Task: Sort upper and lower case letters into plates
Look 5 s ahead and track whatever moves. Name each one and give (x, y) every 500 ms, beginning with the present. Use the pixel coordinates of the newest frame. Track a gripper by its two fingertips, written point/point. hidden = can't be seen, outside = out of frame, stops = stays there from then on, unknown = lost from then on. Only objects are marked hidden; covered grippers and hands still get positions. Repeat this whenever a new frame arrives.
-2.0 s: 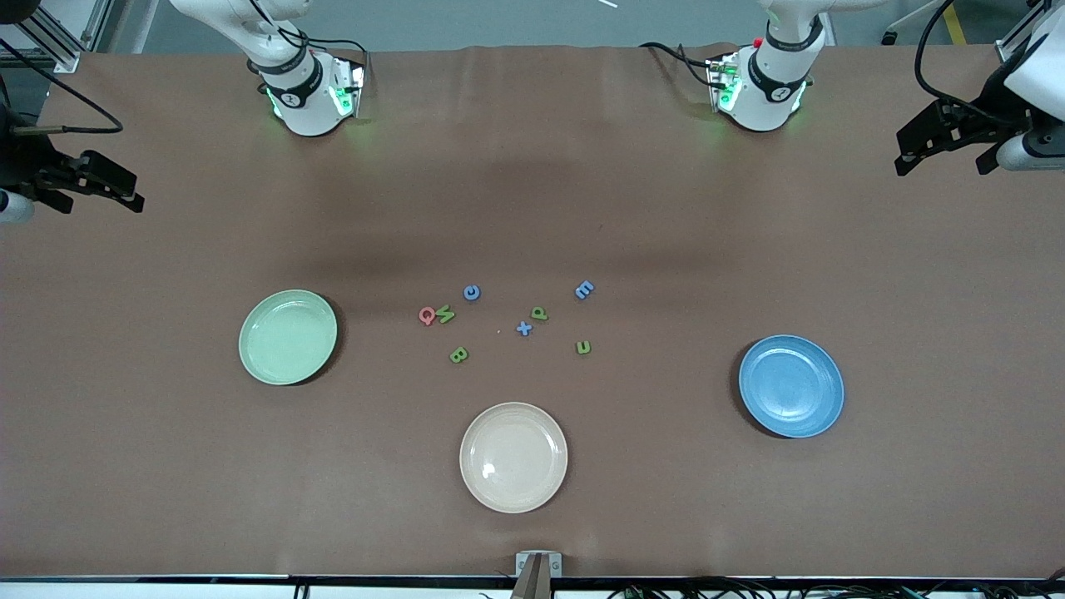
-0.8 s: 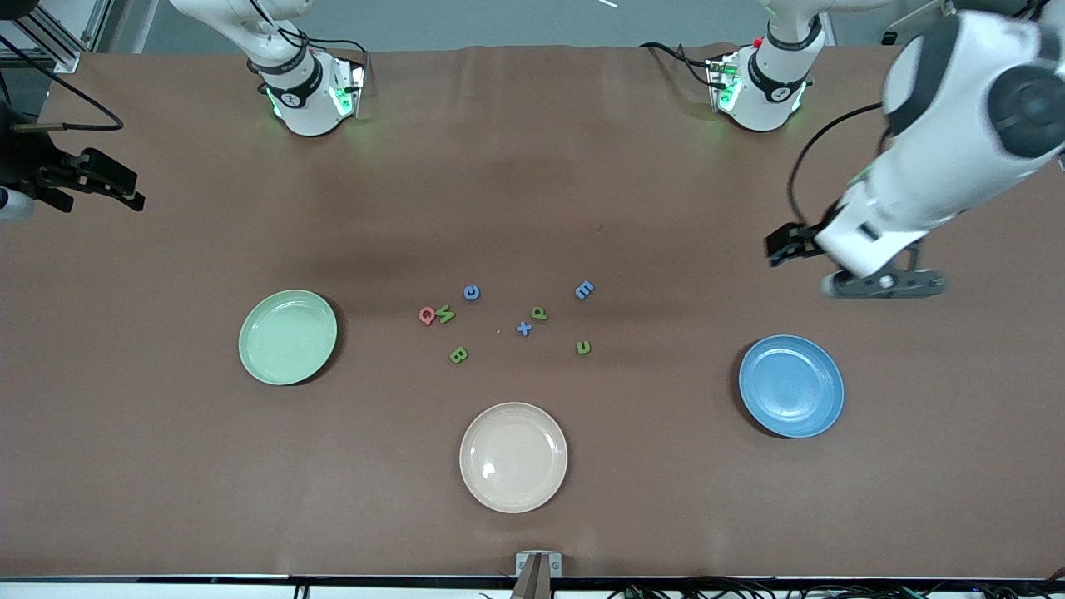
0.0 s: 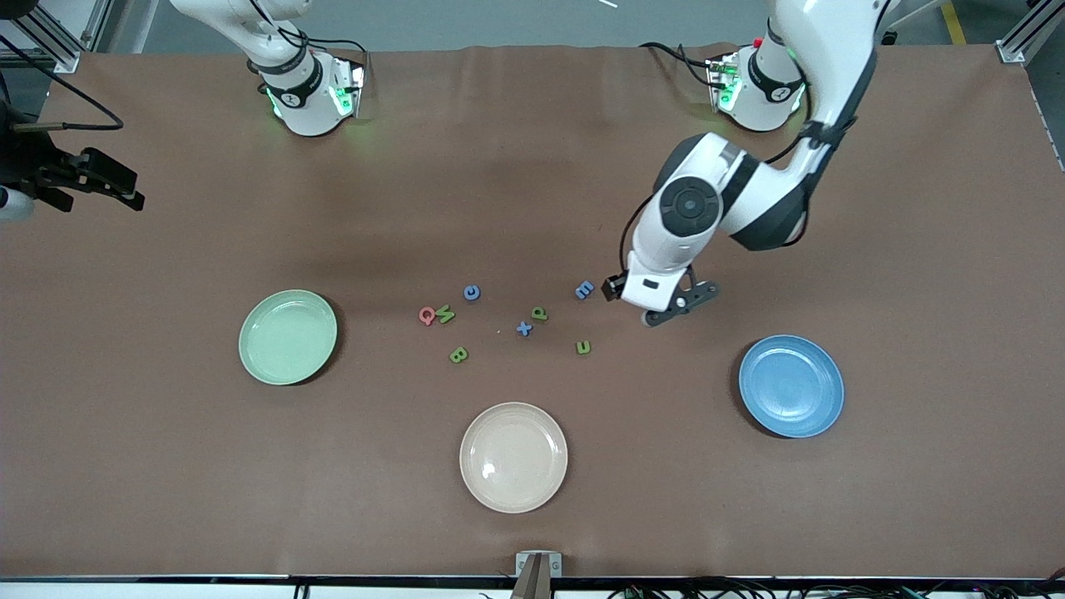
blue letter m: (584, 289) hidden hidden hidden hidden hidden hidden hidden hidden (787, 396) (787, 396)
robot's left gripper: (616, 295)/(655, 276) (580, 297)/(612, 277) (570, 296)/(601, 273) (570, 301)/(594, 281) (573, 300)/(587, 288) (605, 330)/(619, 318) (699, 355)/(716, 345) (771, 387)/(788, 379) (775, 402)/(814, 386) (684, 386)/(729, 375) (613, 359)/(650, 353)
robot's right gripper: (76, 206)/(140, 205) (68, 200)/(133, 199) (69, 199)/(132, 199) (65, 234)/(128, 235) (94, 276)/(152, 278) (139, 281)/(190, 293) (309, 304)/(346, 334) (420, 324)/(446, 357) (436, 339)/(454, 366) (448, 340)/(465, 365) (455, 350)/(462, 361)

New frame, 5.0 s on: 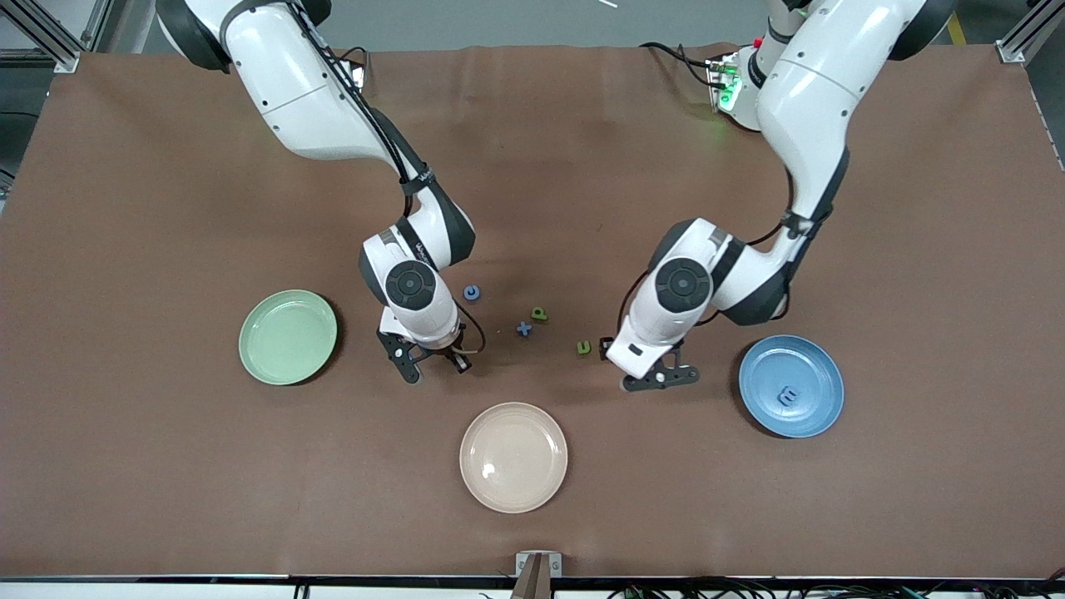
green letter B: (458, 354) (418, 365) hidden hidden hidden hidden (301, 313) hidden (301, 313) stops
green letter u: (582, 346) hidden hidden hidden hidden hidden hidden hidden hidden hidden (756, 379)
robot's left gripper: (614, 359)/(652, 354) (569, 348)/(600, 344) (570, 351)/(593, 348) (578, 352)/(589, 350) (609, 377)/(621, 375) (704, 387)/(717, 385) (773, 385)/(786, 384) (745, 380)/(786, 377) (627, 346)/(671, 333) (560, 324)/(597, 302) (550, 320)/(575, 294)
robot's right gripper: (454, 350)/(462, 361) (421, 360)/(428, 369) (331, 334)/(340, 342) (299, 310)/(308, 316) (296, 310)/(305, 316) (288, 312)/(308, 325) (319, 309)/(349, 335) (394, 302)/(420, 331) (413, 303)/(436, 328) (421, 305)/(437, 322) (425, 309)/(435, 319)

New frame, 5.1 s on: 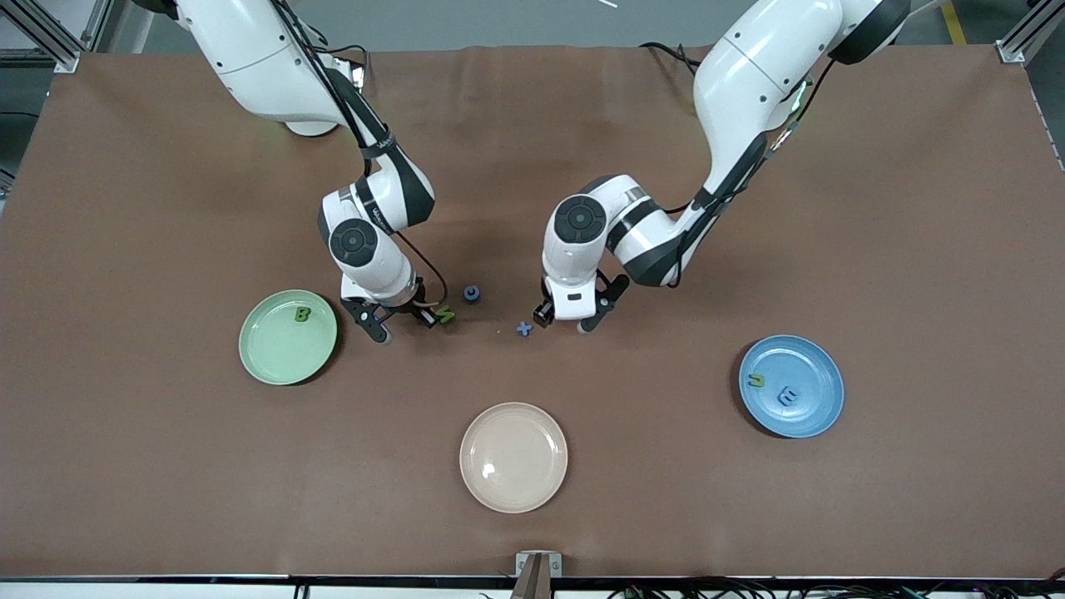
red letter Q: (426, 314) hidden hidden hidden hidden hidden (314, 329) (314, 329) (314, 329) (314, 329) hidden
green letter p: hidden (539, 313) hidden hidden hidden hidden hidden hidden hidden (784, 378) hidden
green letter N: (444, 313) (444, 313) (444, 313) (444, 313) (444, 313) (444, 313) (444, 313) hidden hidden hidden (346, 329)
robot's left gripper: (547, 320)/(567, 295) (541, 333)/(561, 298) (543, 334)/(559, 302) (536, 331)/(547, 303) (535, 329)/(544, 304) (537, 323)/(540, 312) (574, 355)/(578, 344) (657, 373)/(665, 362) (752, 381)/(763, 373) (789, 380)/(802, 373) (768, 387)/(810, 366)
robot's right gripper: (424, 309)/(434, 320) (365, 323)/(376, 333) (297, 330)/(309, 338) (309, 324)/(321, 332) (296, 325)/(326, 346) (382, 309)/(412, 339) (422, 301)/(450, 331) (437, 299)/(464, 326) (436, 306)/(455, 325) (441, 311)/(451, 321) (379, 319)/(391, 329)

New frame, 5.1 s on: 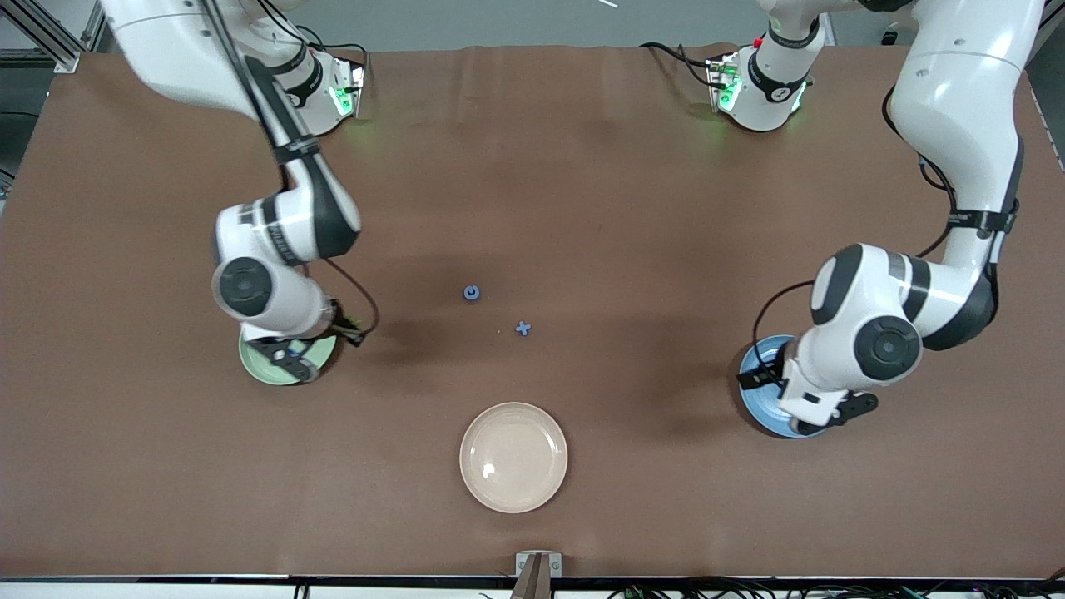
green letter N: (346, 329) (272, 333) (275, 333) (275, 333) hidden (275, 333) stops
robot's left gripper: (751, 379)/(796, 360) (651, 344)/(700, 333) (570, 322)/(614, 306) (526, 329)/(561, 305) (510, 342)/(531, 314) (519, 348)/(533, 323) (519, 346)/(531, 322) (522, 340)/(530, 324) (529, 342)/(535, 331) (589, 372)/(595, 361) (687, 384)/(696, 374)
robot's right gripper: (347, 323)/(360, 331) (264, 335)/(278, 340) (268, 330)/(280, 334) (266, 323)/(296, 334) (349, 306)/(383, 329) (412, 293)/(439, 323) (446, 277)/(468, 310) (459, 275)/(479, 306) (466, 283)/(480, 304) (470, 286)/(480, 301) (463, 295)/(471, 307)

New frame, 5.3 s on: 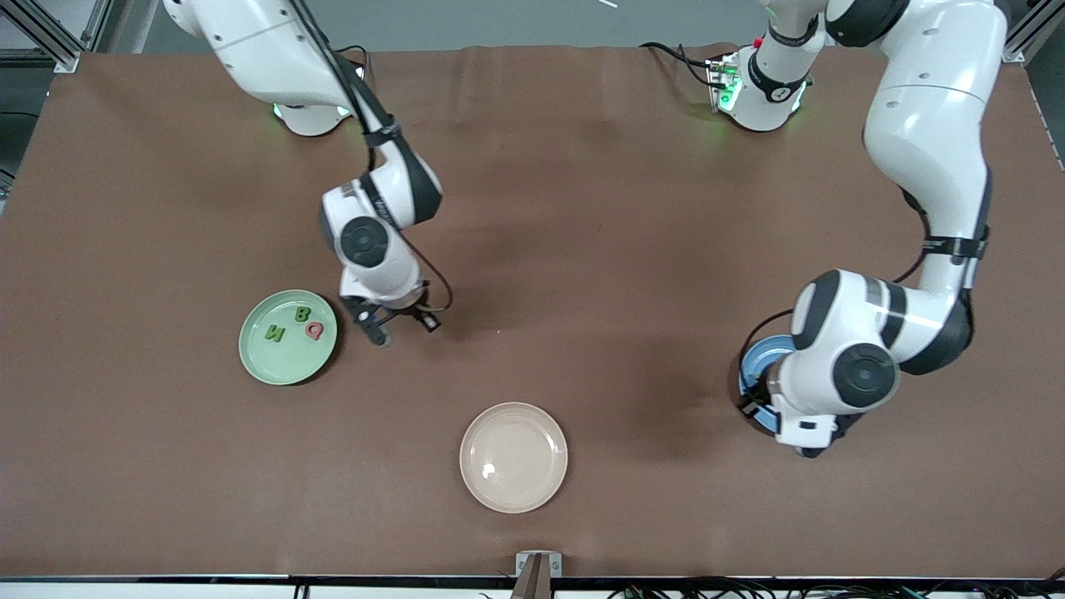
robot's left gripper: (748, 393)/(759, 384) (782, 398)/(793, 390) (805, 397)/(817, 390) (800, 396)/(827, 380) (832, 394)/(879, 374) (911, 348)/(982, 337) (909, 297)/(983, 290) (921, 264)/(997, 255) (900, 234)/(973, 226) (879, 205)/(950, 199) (882, 203)/(953, 197)
robot's right gripper: (422, 310)/(432, 322) (323, 331)/(335, 342) (273, 345)/(285, 353) (288, 343)/(300, 351) (278, 340)/(304, 357) (223, 336)/(267, 346) (136, 297)/(190, 304) (92, 297)/(151, 304) (97, 298)/(157, 304) (85, 285)/(145, 291) (82, 254)/(141, 260)

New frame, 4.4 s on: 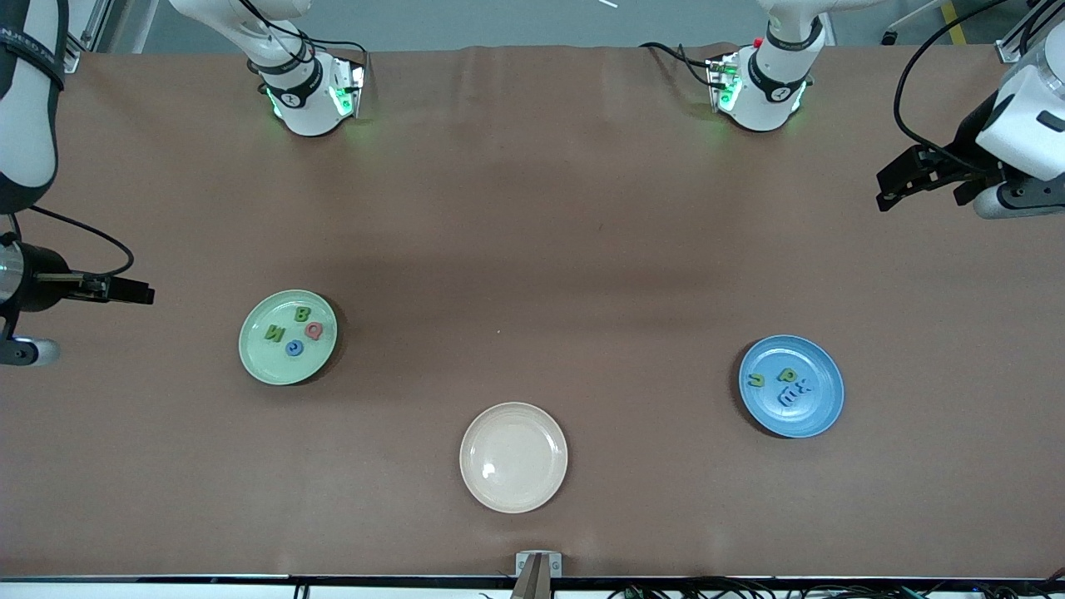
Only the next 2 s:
robot's right gripper: (89, 289)/(150, 295) (80, 260)/(139, 266) (87, 224)/(147, 227) (80, 208)/(141, 211) (66, 195)/(128, 198)

